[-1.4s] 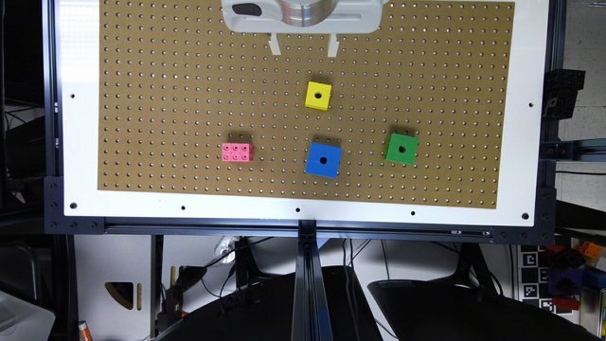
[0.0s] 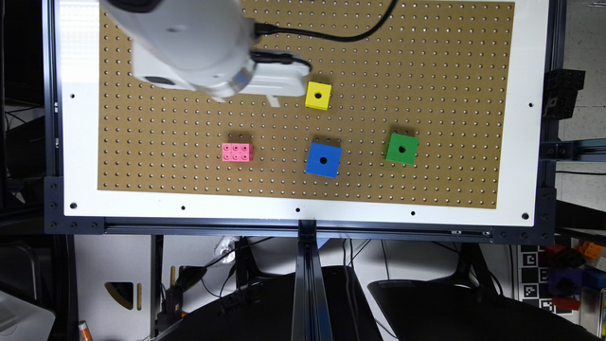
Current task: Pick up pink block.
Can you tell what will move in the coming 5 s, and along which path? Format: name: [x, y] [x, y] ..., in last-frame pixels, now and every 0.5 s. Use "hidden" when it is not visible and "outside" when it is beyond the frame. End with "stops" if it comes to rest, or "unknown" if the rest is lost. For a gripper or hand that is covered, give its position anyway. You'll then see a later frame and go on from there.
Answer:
gripper: [248, 97] [219, 128] [220, 133] [228, 137] [233, 140] [231, 144] [238, 154] [239, 157] [238, 157] [238, 156] [229, 156]

